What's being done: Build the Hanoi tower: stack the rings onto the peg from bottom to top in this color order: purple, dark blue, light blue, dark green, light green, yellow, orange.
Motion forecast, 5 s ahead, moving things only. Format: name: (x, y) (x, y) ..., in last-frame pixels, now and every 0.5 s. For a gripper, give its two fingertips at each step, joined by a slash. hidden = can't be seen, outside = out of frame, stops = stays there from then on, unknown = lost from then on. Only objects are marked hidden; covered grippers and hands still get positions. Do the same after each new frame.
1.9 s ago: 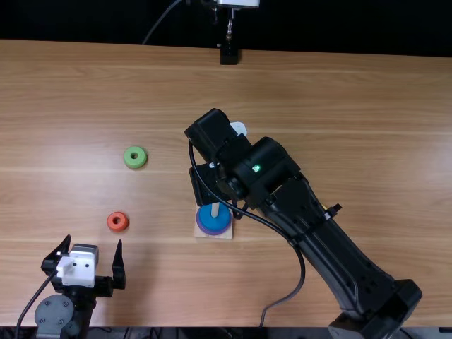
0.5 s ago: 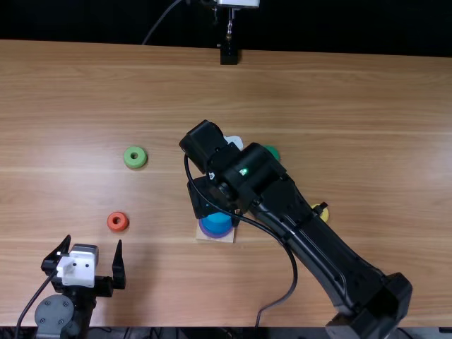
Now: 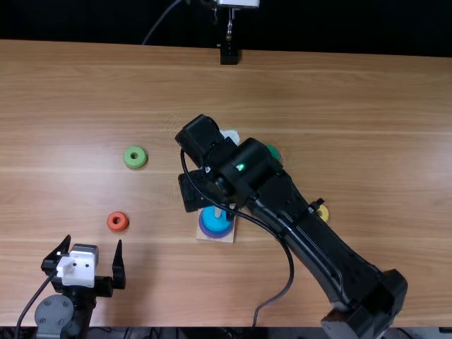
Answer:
robot's right gripper: (188, 194)/(230, 183) (219, 166)/(264, 165) (238, 164)/(280, 166) (246, 159)/(286, 154) (247, 165)/(285, 159) (244, 159)/(282, 153) (241, 150)/(275, 145) (246, 159)/(277, 155) (250, 159)/(273, 155) (250, 147)/(274, 143) (241, 141)/(267, 135)

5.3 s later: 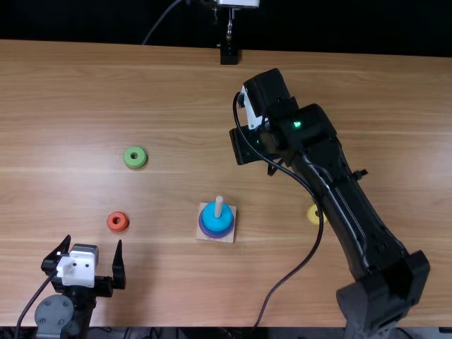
dark green ring: hidden hidden (218, 191) hidden hidden hidden hidden hidden hidden (221, 203) (221, 202)
robot's right gripper: (233, 145)/(259, 137) (220, 177)/(247, 164) (206, 203)/(232, 186) (208, 207)/(233, 191) (208, 208)/(233, 192) (208, 209)/(233, 193) (205, 210)/(230, 194) (203, 215)/(233, 196) (200, 218)/(235, 195) (191, 206)/(231, 181) (184, 195)/(226, 169)

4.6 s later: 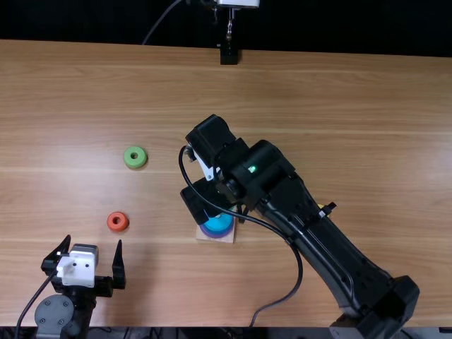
robot's right gripper: (191, 206)/(231, 181) (189, 198)/(228, 173) (204, 194)/(219, 184) (207, 193)/(211, 190) (210, 195)/(210, 195) (213, 202)/(213, 202) (208, 196)/(208, 196) (203, 188)/(203, 188) (204, 188)/(204, 188) (211, 202)/(211, 202) (197, 200)/(215, 184)

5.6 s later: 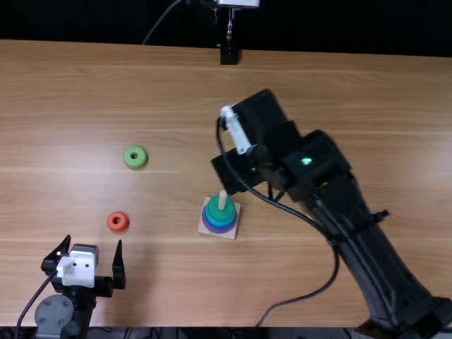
robot's left gripper: (73, 237)/(121, 242) (73, 237)/(121, 242) (73, 237)/(121, 242) (73, 237)/(121, 242) (73, 237)/(121, 242) (73, 237)/(121, 242) (73, 237)/(121, 242) (73, 237)/(121, 242) (73, 240)/(121, 245) (61, 219)/(113, 226) (69, 184)/(117, 188)
robot's right gripper: (215, 171)/(252, 149) (270, 132)/(318, 117) (344, 156)/(397, 155) (340, 217)/(389, 219) (332, 232)/(379, 233) (331, 233)/(378, 234) stops

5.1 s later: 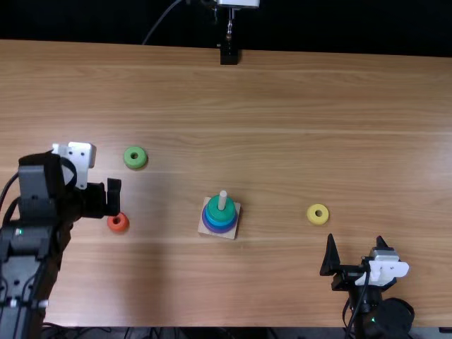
robot's left gripper: (72, 178)/(119, 182) (104, 155)/(145, 162) (114, 147)/(153, 152) (116, 153)/(153, 158) (116, 155)/(153, 159) (122, 156)/(143, 159) (106, 160)/(130, 165) (126, 149)/(150, 157) (154, 166)/(180, 173) (185, 181)/(210, 190) (200, 188)/(226, 198)

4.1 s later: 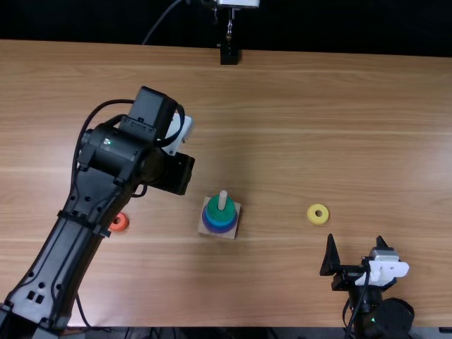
robot's left gripper: (163, 169)/(189, 177) (192, 186)/(218, 196) (201, 189)/(227, 199) (204, 190)/(230, 201) (213, 182)/(238, 193) (214, 183)/(239, 193) (211, 189)/(236, 199) (210, 190)/(235, 200) (209, 194)/(235, 204) (204, 206)/(229, 216) (204, 206)/(229, 215)

